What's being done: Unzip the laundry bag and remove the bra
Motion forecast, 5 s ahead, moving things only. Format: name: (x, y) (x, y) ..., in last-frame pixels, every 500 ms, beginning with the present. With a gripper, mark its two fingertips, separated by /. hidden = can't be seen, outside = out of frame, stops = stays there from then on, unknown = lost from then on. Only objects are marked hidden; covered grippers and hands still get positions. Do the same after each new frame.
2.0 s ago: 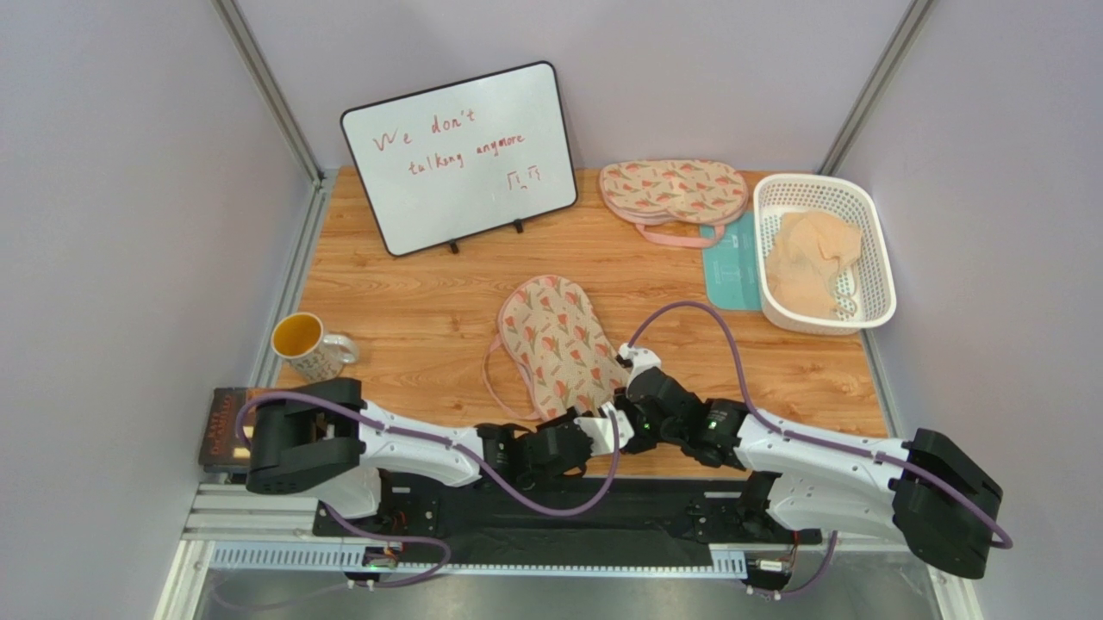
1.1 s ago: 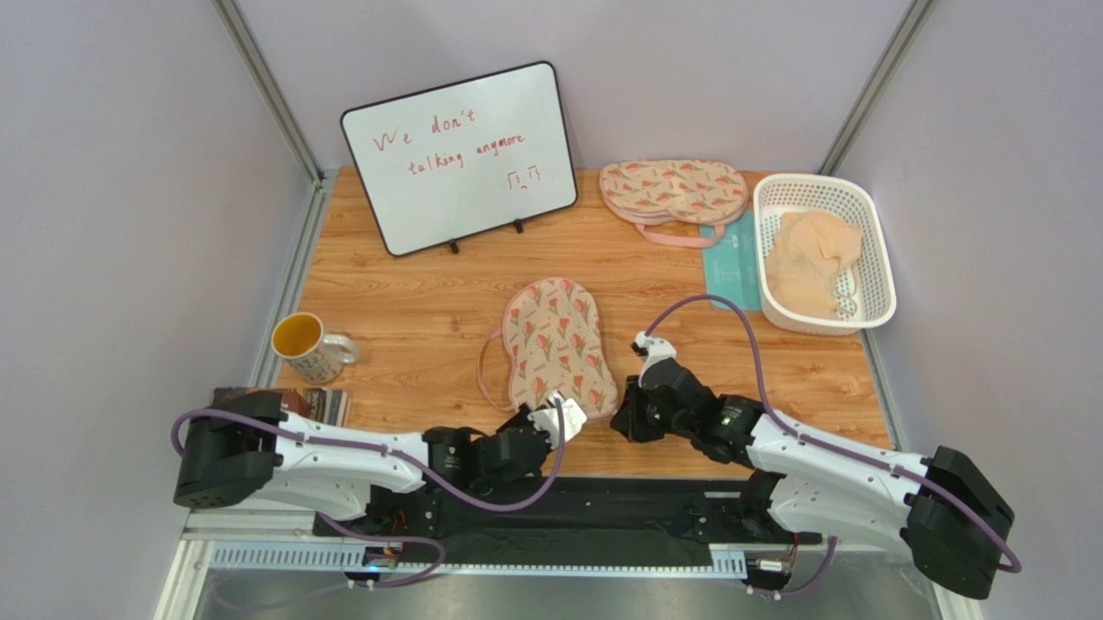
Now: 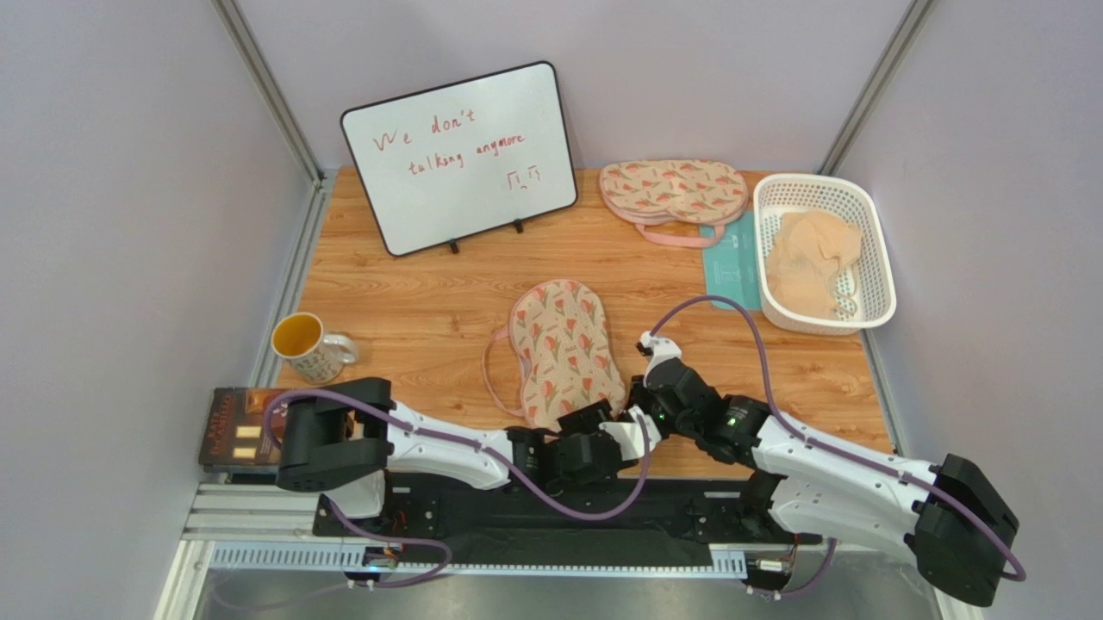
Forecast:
pink patterned laundry bag: (564, 355) (564, 356) (555, 362) (529, 364) (524, 365) (571, 366) stops
robot's left gripper: (593, 415)/(609, 446) (592, 427)/(592, 427) (572, 428)/(572, 428) (547, 431)/(547, 431) (541, 436)/(541, 436) (584, 412)/(613, 455) (520, 382)/(558, 417) (457, 346)/(504, 361) (428, 333)/(476, 345) (415, 330)/(466, 341) (412, 330)/(463, 340)
robot's right gripper: (619, 424)/(619, 424) (619, 426)/(619, 426) (613, 424)/(613, 424) (608, 418)/(608, 418) (618, 419)/(618, 419) (634, 417)/(649, 414) (611, 410)/(632, 403) (527, 429)/(548, 415) (529, 433)/(549, 419) (541, 428)/(541, 428) (539, 412)/(539, 412)

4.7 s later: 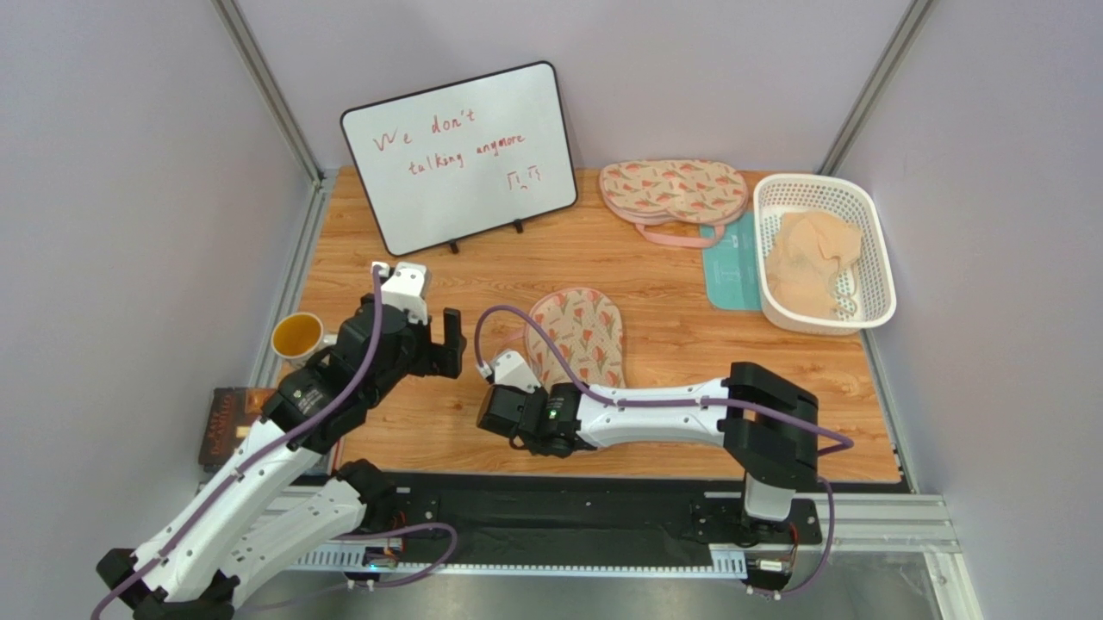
pink patterned laundry bag: (574, 370) (562, 369) (566, 369) (588, 370) (605, 369) (619, 374) stops
mustard yellow bra: hidden hidden (560, 376) (570, 375) (574, 375) (574, 375) (574, 375) (574, 375) (577, 374) (575, 370) (595, 342)
robot's left gripper: (414, 330)/(464, 340) (413, 331)/(463, 341) (423, 336)/(471, 347) (435, 340)/(480, 352) stops
robot's right gripper: (541, 427)/(541, 427) (553, 384)/(553, 384) (641, 382)/(641, 382) (680, 396)/(680, 396) (700, 405)/(700, 405) (691, 393)/(745, 405) (580, 385)/(632, 376) (538, 406)/(586, 391) (543, 405)/(589, 390) (571, 391)/(577, 389) (586, 340)/(586, 340)

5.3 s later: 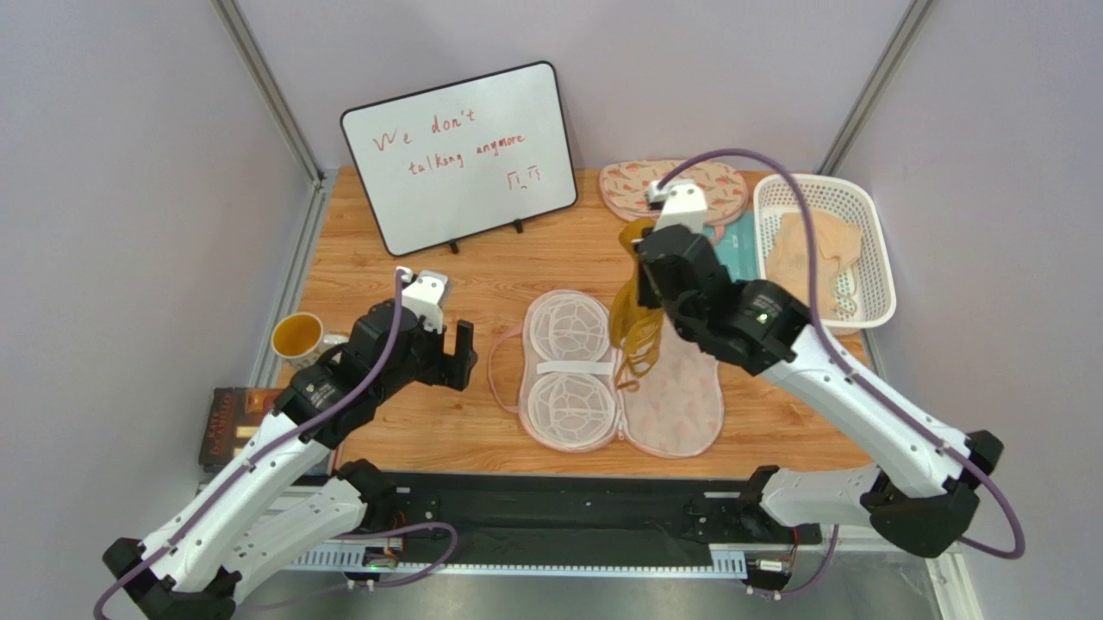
pink patterned laundry bag: (619, 374) (619, 374) (619, 374) (619, 374) (619, 374) (619, 374) (619, 374) (619, 374) (620, 372) (623, 368) (621, 351)
mustard yellow bra: (638, 301) (738, 229) (822, 214) (805, 240) (812, 258) stops
robot's right gripper: (648, 265)/(648, 265) (778, 174)/(779, 174) (838, 172)/(839, 172) (821, 170)/(861, 190) (827, 170)/(874, 201) (702, 305)/(746, 323) (702, 358)/(743, 377) (704, 382)/(731, 395) (717, 389)/(719, 390) (719, 350)/(719, 350) (667, 323)/(667, 323)

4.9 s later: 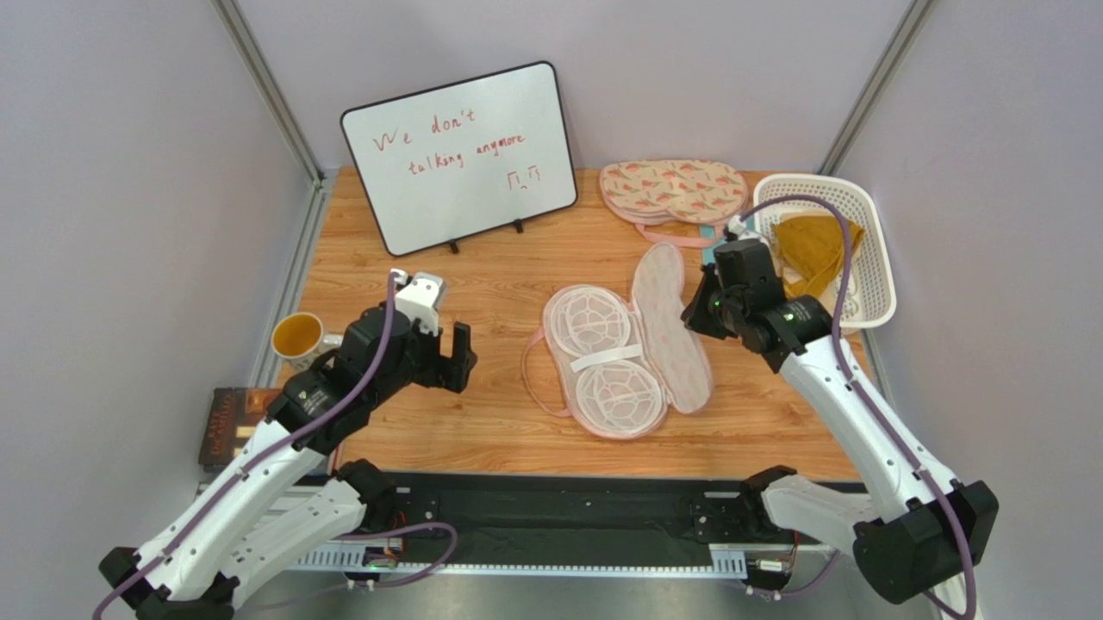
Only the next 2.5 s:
pink patterned laundry bag: (626, 350) (606, 357) (603, 360) stops
robot's right gripper: (686, 316)/(686, 316) (625, 334)/(625, 334) (576, 352)/(576, 352) (538, 363)/(589, 354) (623, 306)/(675, 309) (724, 310)/(776, 326)

